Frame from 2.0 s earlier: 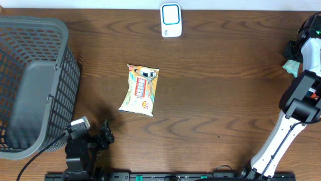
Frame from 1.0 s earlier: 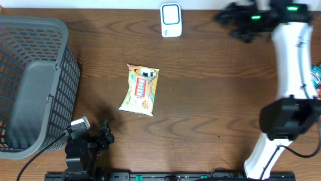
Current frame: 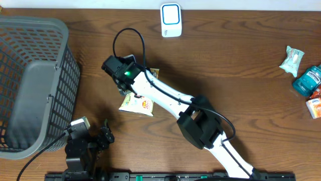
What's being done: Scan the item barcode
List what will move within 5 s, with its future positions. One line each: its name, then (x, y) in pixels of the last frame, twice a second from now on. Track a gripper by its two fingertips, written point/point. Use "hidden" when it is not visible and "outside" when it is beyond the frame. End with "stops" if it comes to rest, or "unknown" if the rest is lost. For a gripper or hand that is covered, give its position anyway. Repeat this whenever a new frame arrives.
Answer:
yellow snack bag: (141, 90) (143, 90) (146, 91) (150, 101) (146, 95) (146, 87) (157, 82) (164, 89) (167, 82) (160, 60) (148, 29)
robot's right gripper: (127, 85)/(147, 78) (136, 94)/(146, 92) (145, 95)/(145, 95) (149, 103)/(149, 103) (142, 94)/(142, 94) (141, 84)/(141, 84) (153, 81)/(153, 81) (160, 87)/(160, 87) (168, 82)/(168, 82) (162, 72)/(162, 72) (153, 36)/(153, 36)

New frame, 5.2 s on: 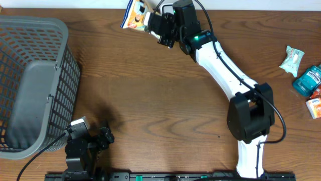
yellow snack bag: (143, 17) (146, 11) (150, 7) (150, 6) (180, 14) (210, 23) (240, 32) (260, 42) (280, 51) (291, 57) (291, 57)
robot's right gripper: (153, 25)/(153, 25) (155, 19)/(155, 19) (157, 13)/(157, 13) (157, 11)/(157, 11) (157, 13)/(157, 13) (182, 21)/(182, 21) (246, 37)/(246, 37) (284, 58)/(284, 58) (270, 40)/(294, 44) (267, 9)/(299, 9) (284, 34)/outside

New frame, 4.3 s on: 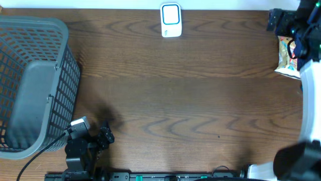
robot's left gripper: (84, 128)/(105, 121) (84, 128)/(105, 121) (84, 128)/(105, 121) (84, 128)/(105, 121) (84, 128)/(105, 121) (84, 128)/(105, 121) (84, 128)/(105, 121) (84, 128)/(105, 121) (84, 128)/(105, 121) (84, 113)/(106, 108) (87, 104)/(109, 102)
robot's right gripper: (271, 11)/(301, 14) (277, 13)/(318, 11) (281, 72)/outside (272, 92)/(315, 92) (253, 93)/(287, 94) (244, 96)/(272, 97) (236, 101)/(261, 103) stops

